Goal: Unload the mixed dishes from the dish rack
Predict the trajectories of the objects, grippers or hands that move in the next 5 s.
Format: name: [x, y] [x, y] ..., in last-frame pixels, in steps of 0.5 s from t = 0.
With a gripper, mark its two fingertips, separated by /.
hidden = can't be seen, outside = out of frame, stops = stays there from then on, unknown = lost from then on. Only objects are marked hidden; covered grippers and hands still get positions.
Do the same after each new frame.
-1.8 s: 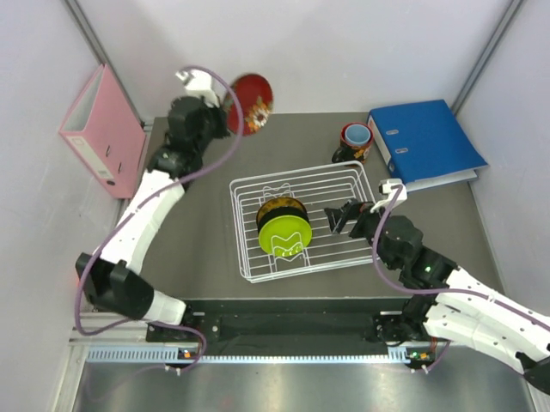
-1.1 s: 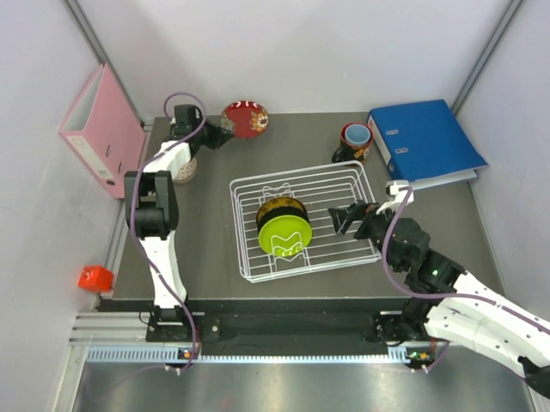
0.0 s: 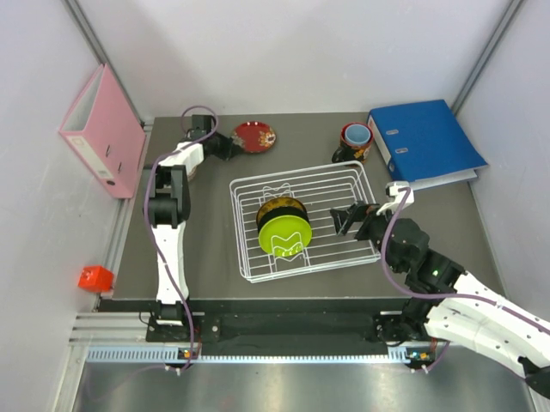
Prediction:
robot's left gripper: [242, 149]/[242, 148] [240, 149]/[246, 133] [230, 90]/[245, 70] [281, 192]/[307, 212] [258, 202]/[279, 225] [259, 215]/[273, 239] [261, 215]/[274, 235] [266, 218]/[275, 232] [270, 223]/[273, 229] stops
robot's right gripper: [332, 209]/[361, 208] [332, 209]/[360, 208] [333, 208]/[360, 208] [340, 206]/[369, 205] [340, 205]/[369, 205] [336, 211]/[365, 210] [334, 216]/[363, 216] [334, 220]/[363, 221] stops

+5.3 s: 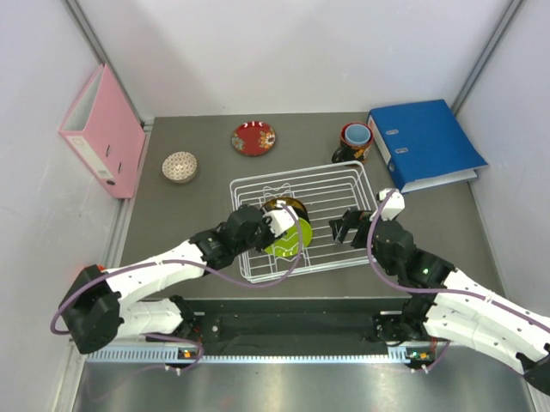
lime green plate: [286, 237] [288, 236] [286, 225] [269, 191] [205, 159] [195, 181] [207, 178] [234, 138] [257, 128] stops
robot's left gripper: [270, 224]/[276, 234] [275, 226]/[275, 226] [270, 216]/[270, 216] [259, 180]/[259, 180] [174, 171]/[174, 171] [180, 214]/[180, 214] [186, 192]/[186, 192] [226, 147]/[226, 147] [242, 138]/[242, 138] [245, 142]/[245, 142] [241, 138]/[241, 138]

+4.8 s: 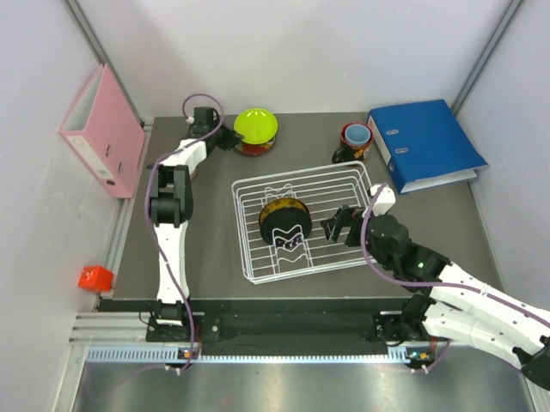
lime green plate: [255, 126] [255, 132] [253, 138] [249, 142] stops
robot's left gripper: [242, 137]/[242, 137] [242, 143]/[242, 143] [238, 148]/[245, 135] [222, 138]/[234, 117] [234, 140]/[258, 129] [248, 192]/[275, 208] [249, 214]/[262, 226] [263, 213]/[275, 227] [269, 215]/[273, 220] [270, 216]/[270, 216] [267, 214]/[276, 225]

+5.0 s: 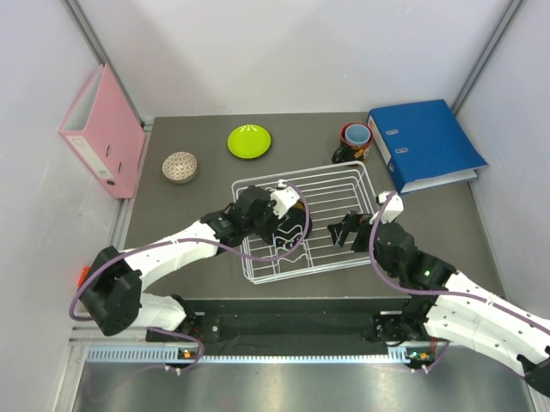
black plate: [286, 227] [288, 227] [289, 216] [276, 173] [241, 105] [252, 101] [250, 111] [244, 126] [248, 136] [248, 140] [247, 142]
robot's left gripper: [267, 214]/[276, 225] [273, 218]/[273, 218] [271, 211]/[271, 211] [270, 176]/[270, 176] [219, 115]/[219, 115] [243, 117]/[243, 117] [240, 128]/[240, 128] [236, 140]/[236, 140] [239, 148]/[239, 148] [237, 155]/[244, 136] [227, 121]/[237, 97]

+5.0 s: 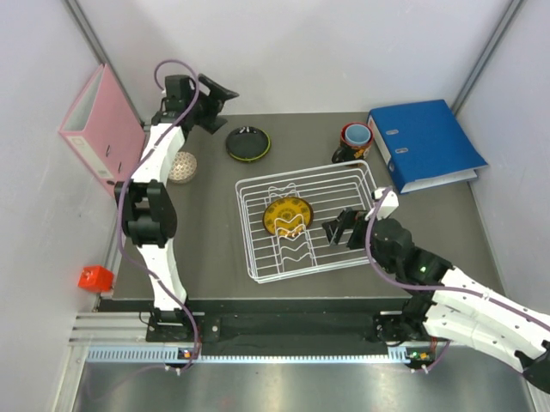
yellow patterned plate: [288, 217] [288, 217] [288, 217] [288, 217] [288, 216] [287, 212] [285, 193] [273, 133] [254, 109] [245, 107] [248, 132]
robot's left gripper: [226, 119]/[236, 95] [236, 140]/[256, 125] [251, 168]/[274, 185] [257, 202]/[270, 219] [269, 204]/[278, 216] [273, 202]/[273, 202] [269, 183]/[269, 183] [257, 136]/[257, 136] [224, 121]/[224, 121] [234, 121]/[234, 121] [236, 144]/[236, 144]
robot's right gripper: [324, 223]/[351, 222] [328, 223]/[355, 223] [334, 224]/[362, 223] [336, 224]/[364, 223] [336, 224]/[364, 224] [332, 225]/[360, 224] stops

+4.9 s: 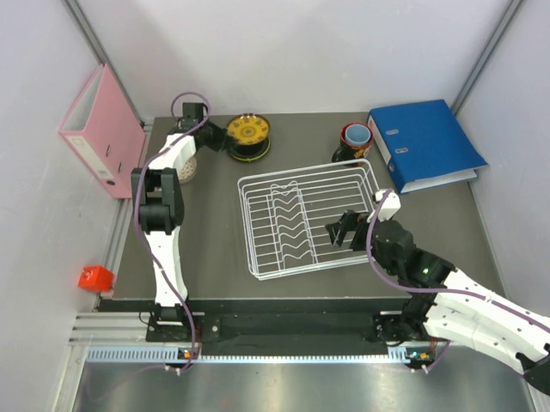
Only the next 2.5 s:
yellow patterned plate: [247, 130] [248, 143] [249, 143] [246, 145] stops
robot's left gripper: [236, 140]/[236, 140] [237, 154]/[237, 154] [240, 153]/[240, 153] [234, 156]/[244, 136] [224, 153]/[236, 131] [226, 158]/[238, 137]

